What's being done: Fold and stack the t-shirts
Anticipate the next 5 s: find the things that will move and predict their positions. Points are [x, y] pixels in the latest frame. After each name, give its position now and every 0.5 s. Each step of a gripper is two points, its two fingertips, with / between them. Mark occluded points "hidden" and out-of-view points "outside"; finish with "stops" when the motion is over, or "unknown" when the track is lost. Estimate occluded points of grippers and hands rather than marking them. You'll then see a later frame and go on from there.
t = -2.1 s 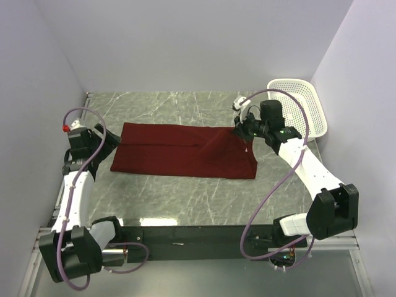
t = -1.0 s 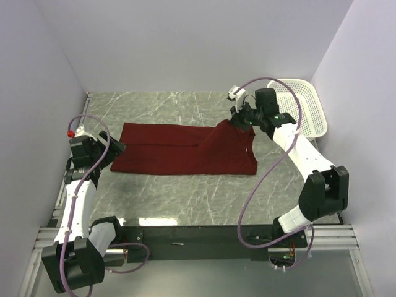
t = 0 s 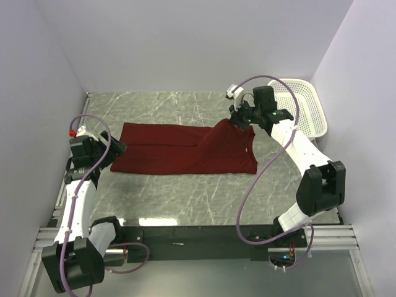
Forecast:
robot's left gripper: [112, 156]/[125, 145] [112, 156]/[125, 145] [112, 156]/[125, 145] [112, 156]/[125, 145] [116, 156]/[128, 146] [119, 156]/[131, 146] stops
robot's right gripper: [230, 122]/[230, 122] [231, 125]/[231, 125] [231, 125]/[231, 125] [230, 129]/[230, 129] [227, 162]/[227, 162] [227, 187]/[227, 187] [218, 171]/[220, 164] [215, 171]/[218, 167] [216, 174]/[220, 171] [217, 174]/[218, 173] [217, 165]/[217, 165]

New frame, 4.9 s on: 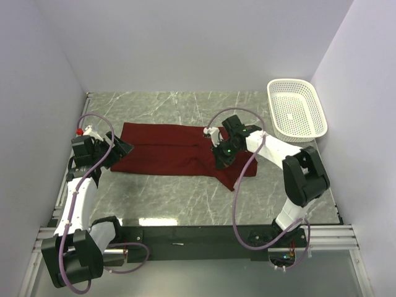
robot's left gripper: [120, 156]/[132, 146] [120, 156]/[132, 147] [120, 156]/[132, 147] [120, 156]/[132, 147] [143, 155]/[153, 150] [178, 150]/[186, 149] [192, 144]/[198, 146] [199, 147]/[203, 150] [201, 146]/[204, 149] [204, 146]/[205, 148] [203, 149]/[203, 149]
robot's right gripper: [216, 168]/[216, 168] [218, 150]/[218, 150] [213, 142]/[213, 142] [212, 142]/[212, 142] [210, 144]/[210, 144] [208, 151]/[208, 151] [210, 154]/[210, 154] [210, 153]/[210, 153] [210, 153]/[210, 153] [211, 150]/[211, 150] [215, 147]/[218, 140]

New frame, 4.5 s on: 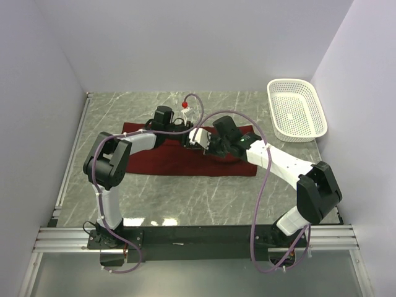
robot's left gripper: [204, 146]/[205, 148] [203, 149]/[203, 149] [204, 153]/[204, 153] [201, 165]/[201, 165] [204, 168]/[204, 168] [202, 175]/[202, 175] [202, 177]/[202, 177] stops
robot's right gripper: [211, 150]/[211, 150] [215, 147]/[218, 140] [216, 148]/[218, 139] [209, 147]/[214, 143] [203, 155]/[209, 151] [204, 164]/[210, 159] [204, 168]/[209, 164] [209, 162]/[209, 162] [205, 162]/[210, 159] [202, 169]/[207, 167] [208, 172]/[208, 172]

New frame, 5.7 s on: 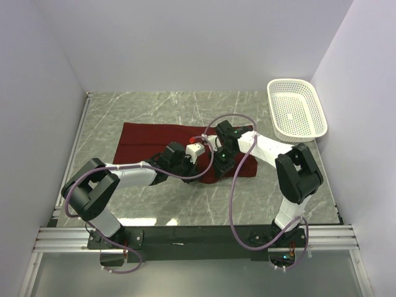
robot's left gripper: [200, 178]/[200, 178] [199, 179]/[199, 179] [199, 179]/[199, 179] [199, 179]/[199, 179] [199, 179]/[199, 179] [199, 179]/[199, 179] [197, 154]/[197, 154] [198, 144]/[198, 144] [199, 139]/[199, 139] [199, 138]/[199, 138] [196, 135]/[200, 135]
robot's right gripper: [217, 178]/[218, 177] [220, 165]/[225, 161] [218, 160]/[221, 155] [219, 166]/[223, 161] [219, 167]/[221, 165] [219, 165]/[219, 165] [222, 145]/[222, 145] [220, 132]/[220, 132] stops

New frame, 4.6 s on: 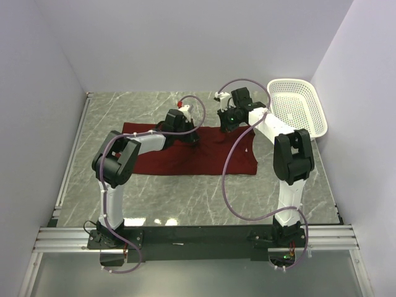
dark red t-shirt: [185, 150] [185, 150] [185, 150] [185, 150] [185, 150] [185, 150] [185, 150] [185, 150] [185, 149] [178, 142] [169, 135]
robot's left gripper: [199, 138]/[199, 138] [193, 134]/[200, 134] [169, 113]/[185, 113] [127, 142]/[144, 134] [137, 141]/[150, 135] [175, 123]/[186, 128] [182, 124]/[191, 129] [182, 122]/[190, 128] [187, 127]/[188, 127] [180, 121]/[180, 121] [154, 114]/[158, 113]
robot's right gripper: [221, 130]/[221, 130] [222, 130]/[224, 129] [222, 132]/[227, 129] [228, 141]/[232, 137] [234, 144]/[238, 141] [237, 143]/[241, 140] stops

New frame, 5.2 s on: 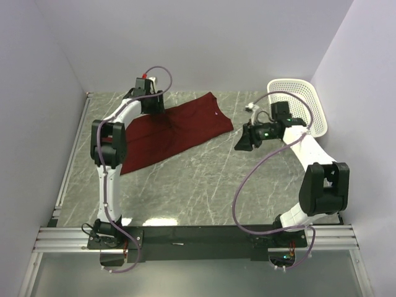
dark red t-shirt: [165, 134] [165, 134] [165, 134] [165, 134] [167, 139] [181, 164] [190, 168] [194, 170] [194, 170] [192, 168] [189, 166]
robot's left gripper: [153, 112]/[164, 111] [106, 109]/[127, 104] [87, 144]/[110, 135] [83, 146]/[106, 136] [83, 146]/[106, 136] [91, 143]/[114, 136] [137, 141]/[152, 137] [169, 122]/[180, 118] [176, 126]/[186, 124] [181, 124]/[181, 124] [160, 122]/[160, 122]
robot's right gripper: [234, 148]/[237, 145] [188, 177]/[185, 166] [150, 175]/[147, 166] [147, 166]/[147, 164] [157, 172]/[157, 172] [202, 193]/[202, 193] [228, 195]/[225, 185] [235, 148]/[241, 141] [240, 147]/[246, 141] stops

